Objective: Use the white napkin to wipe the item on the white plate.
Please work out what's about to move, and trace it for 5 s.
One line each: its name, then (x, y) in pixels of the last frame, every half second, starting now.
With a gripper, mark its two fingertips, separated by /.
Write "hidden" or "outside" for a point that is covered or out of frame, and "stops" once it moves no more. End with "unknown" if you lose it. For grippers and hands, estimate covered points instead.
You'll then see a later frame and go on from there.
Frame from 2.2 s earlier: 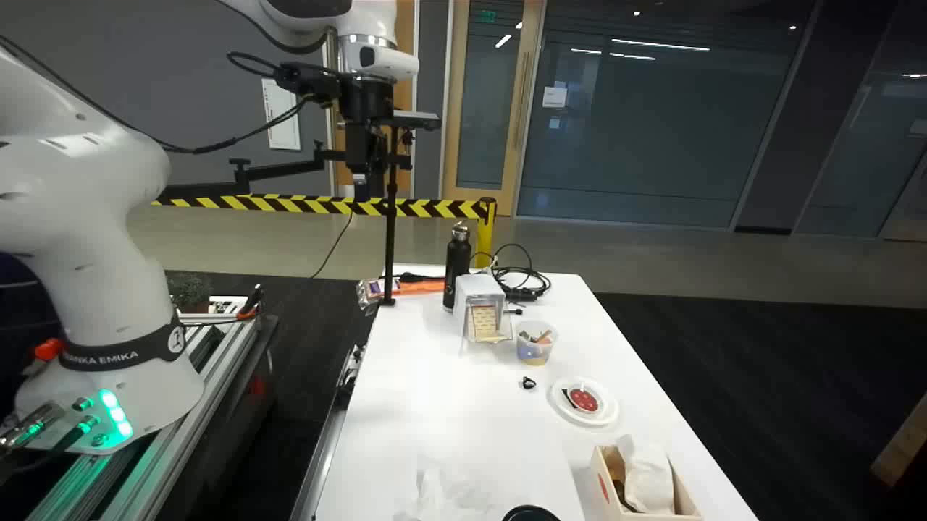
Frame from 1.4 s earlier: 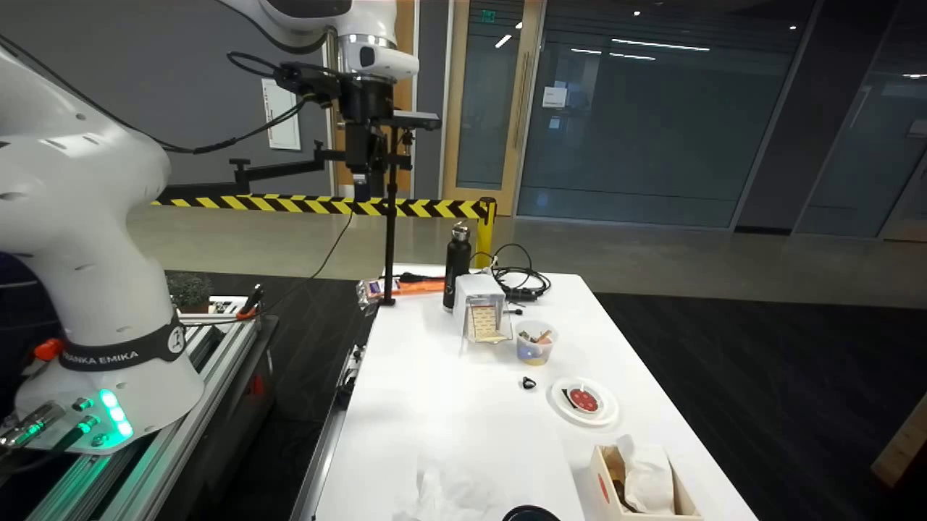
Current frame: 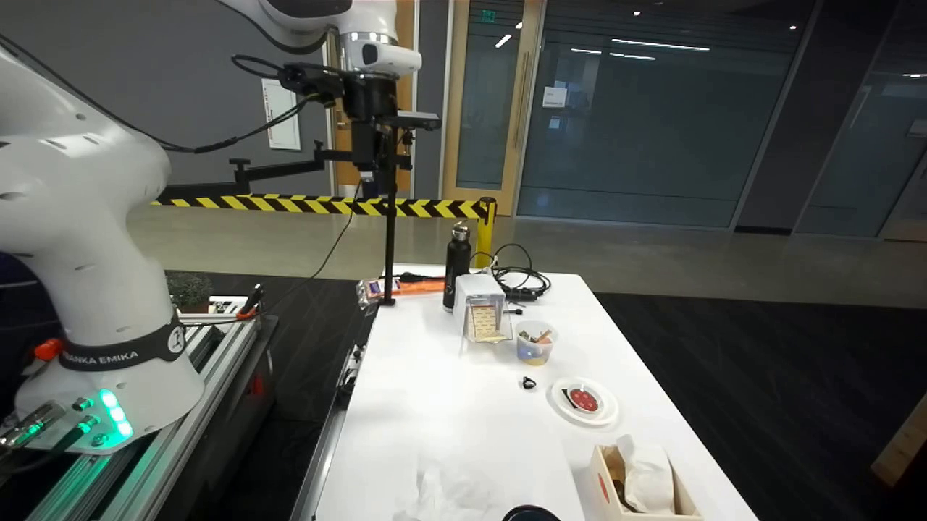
gripper: (374, 197)/(387, 194) (438, 200)/(439, 192) (446, 298)/(445, 274) (416, 307)/(417, 284) (415, 313)/(419, 289) (423, 383)/(440, 354) (427, 429)/(454, 398) (411, 458)/(447, 431) (405, 484)/(446, 456) (424, 496)/(468, 465) (425, 496)/(467, 467)

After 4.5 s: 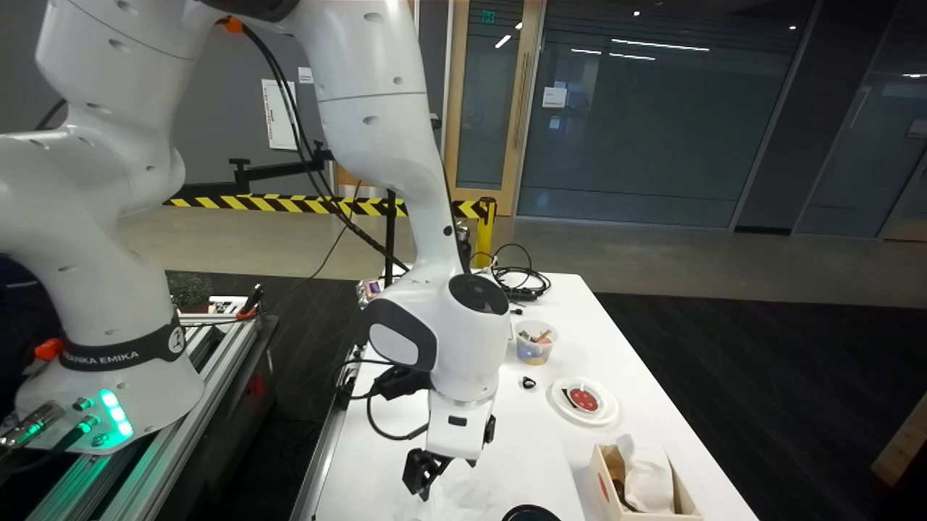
white napkin: (446, 498) (446, 498) (446, 498) (446, 498) (446, 498) (444, 500) (450, 500) (460, 498) (484, 470) (511, 436) (528, 415)
gripper: (425, 495)/(469, 465) (425, 497)/(467, 468) outside/(473, 497) outside/(483, 509) (436, 515)/(477, 489) (441, 514)/(468, 499) (452, 511)/(456, 509) (465, 507)/(465, 507) (505, 467)/(505, 467) (525, 442)/(525, 442) (537, 432)/(537, 432)

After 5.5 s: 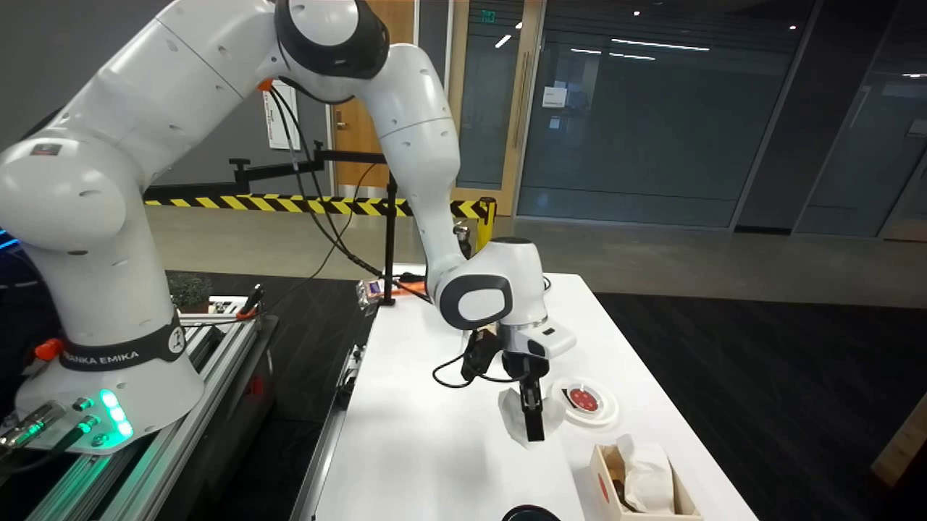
white napkin: (532, 415) (487, 404) (497, 399) (512, 395) (532, 387) (578, 361) (585, 351) (585, 366) (587, 374) stops
gripper: (537, 434)/(537, 434) (488, 419)/(488, 419) (476, 426)/(476, 426) (474, 424)/(474, 424) (540, 404)/(540, 404) (587, 372)/(587, 372) (584, 360)/(584, 360) (579, 381)/(579, 381) (581, 383)/(581, 383) stops

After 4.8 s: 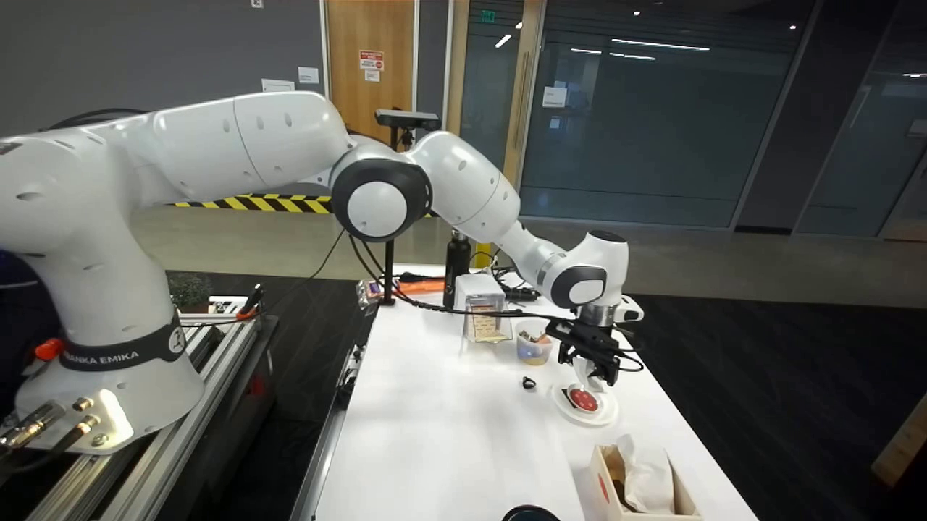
white napkin: (589, 376) (588, 377) (588, 386) (582, 393) (580, 394) (578, 395) (577, 395) (576, 396) (579, 396) (585, 399) (578, 392)
gripper: (586, 384)/(586, 384) (584, 385)/(584, 385) (588, 395)/(588, 395) (578, 401)/(578, 401) (567, 388)/(567, 388) (569, 392)/(569, 392) (568, 397)/(568, 397) (564, 399)/(564, 399) (573, 401)/(573, 401) (580, 405)/(580, 405) (568, 391)/(568, 391)

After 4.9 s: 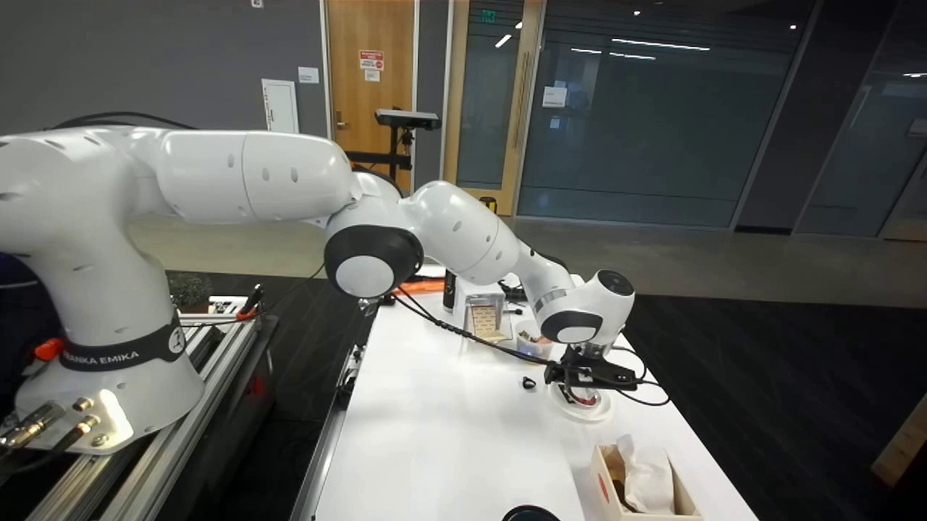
white napkin: (578, 391) (582, 402) (568, 385) (560, 374) (555, 375) (556, 375) (564, 379) stops
white plate: (581, 398) (582, 399) (571, 394) stops
gripper: (568, 391)/(568, 391) (573, 411)/(573, 411) (559, 388)/(559, 388) (547, 376)/(547, 376) (542, 374)/(542, 374) (546, 368)/(546, 368) (558, 379)/(558, 379) (553, 393)/(553, 393) (550, 388)/(550, 388) (560, 398)/(560, 398) (557, 388)/(557, 388)

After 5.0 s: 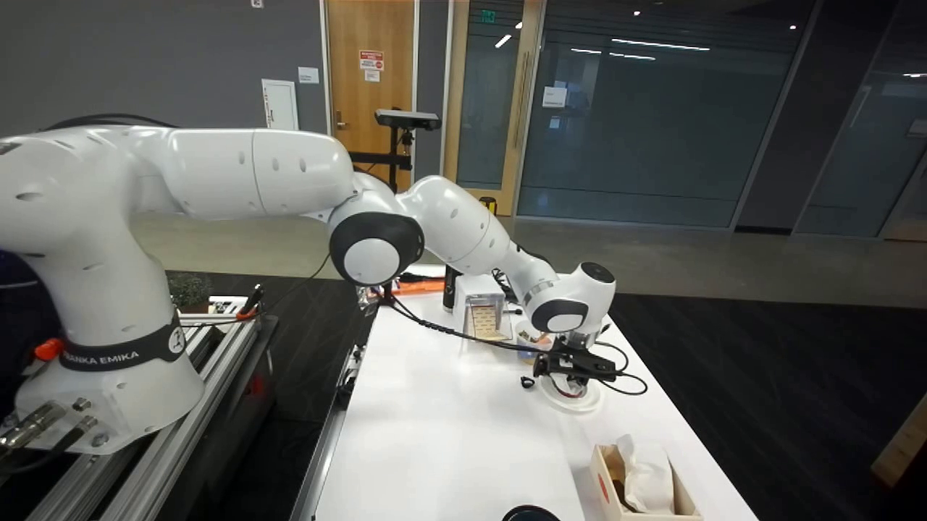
white napkin: (566, 384) (578, 378) (604, 379) (615, 379) (611, 376) (612, 376) (620, 391) (614, 415) (610, 424) (607, 430) (604, 434)
gripper: (557, 388)/(557, 388) (562, 384)/(562, 384) (598, 386)/(598, 386) (614, 391)/(614, 391) (610, 385)/(610, 385) (607, 383)/(607, 383) (619, 398)/(619, 398) (613, 414)/(613, 414) (598, 439)/(598, 438) (634, 427)/(616, 412) (676, 391)/(636, 371)

